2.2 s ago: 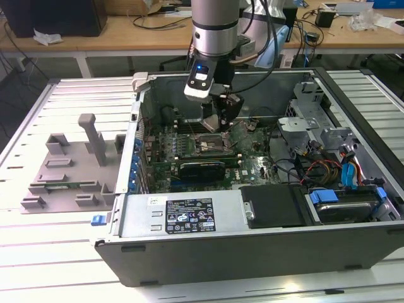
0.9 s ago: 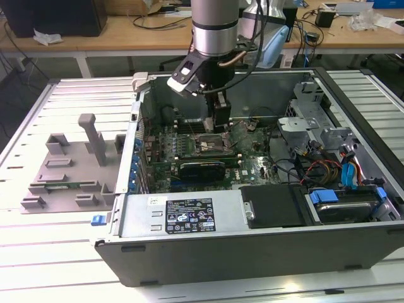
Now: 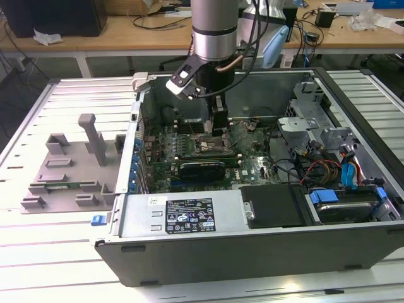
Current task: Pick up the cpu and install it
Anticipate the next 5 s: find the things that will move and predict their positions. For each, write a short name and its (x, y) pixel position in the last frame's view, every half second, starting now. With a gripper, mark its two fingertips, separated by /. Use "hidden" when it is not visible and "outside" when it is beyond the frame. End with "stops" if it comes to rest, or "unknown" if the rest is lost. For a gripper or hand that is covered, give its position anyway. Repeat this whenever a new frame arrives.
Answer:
square silver CPU: (213, 128) (213, 129) (213, 131) (213, 133) (213, 134) (213, 136) (212, 137) stops
gripper: (217, 136)/(214, 123) (216, 137)/(213, 124) (216, 140)/(213, 128) (216, 141)/(213, 129) (215, 143)/(212, 130) (215, 144)/(212, 132) (215, 145)/(212, 133) stops

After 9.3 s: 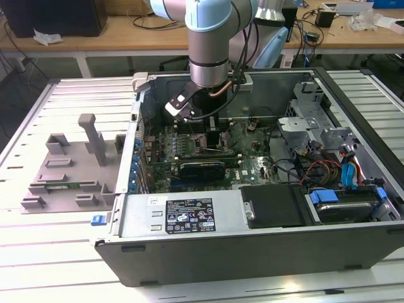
gripper: (211, 150)/(210, 138) (211, 151)/(210, 138) (211, 151)/(210, 139) (212, 151)/(210, 139) (212, 151)/(211, 139) (213, 151)/(211, 137) (213, 151)/(211, 135) (213, 147)/(211, 132) (213, 144)/(211, 129) (213, 144)/(211, 129) (213, 141)/(212, 134)

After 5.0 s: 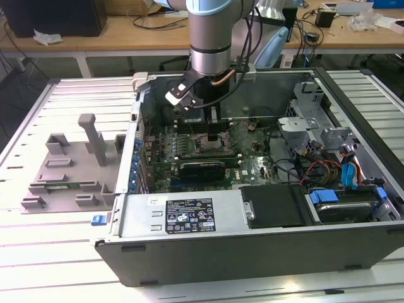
gripper: (213, 141)/(212, 134) (212, 138)/(212, 137) (212, 137)/(212, 137) (212, 138)/(212, 138) (212, 140)/(212, 140) (212, 142)/(212, 142) (212, 144)/(212, 144) (212, 144)/(212, 144) (212, 142)/(212, 141) (212, 137)/(212, 136) (213, 132)/(213, 131)

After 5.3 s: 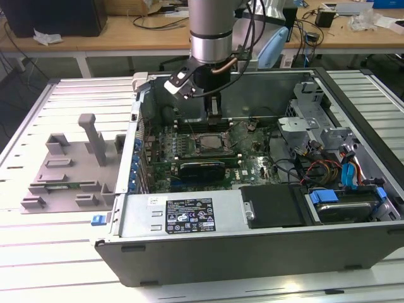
gripper: (213, 129)/(213, 129) (213, 123)/(213, 123) (213, 123)/(213, 123) (213, 123)/(213, 122) (213, 122)/(213, 122) (215, 122)/(215, 122) (221, 122)/(221, 122) (227, 122)/(227, 122) (232, 122)/(232, 122) (239, 122)/(239, 122) (245, 122)/(245, 122)

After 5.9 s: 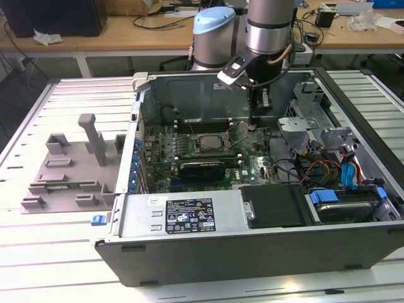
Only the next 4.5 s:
metal CPU socket retention frame: (237, 134) (237, 134) (237, 134) (237, 134) (234, 134) (231, 133) (227, 132) (223, 134) (217, 138) (211, 142)
gripper: (254, 125)/(254, 125) (255, 128)/(255, 128) (254, 131)/(254, 131) (254, 131)/(254, 131) (249, 131)/(248, 131) (242, 131)/(242, 131) (235, 131)/(235, 131) (229, 131)/(229, 131) (228, 131)/(228, 131) (223, 134)/(223, 134)

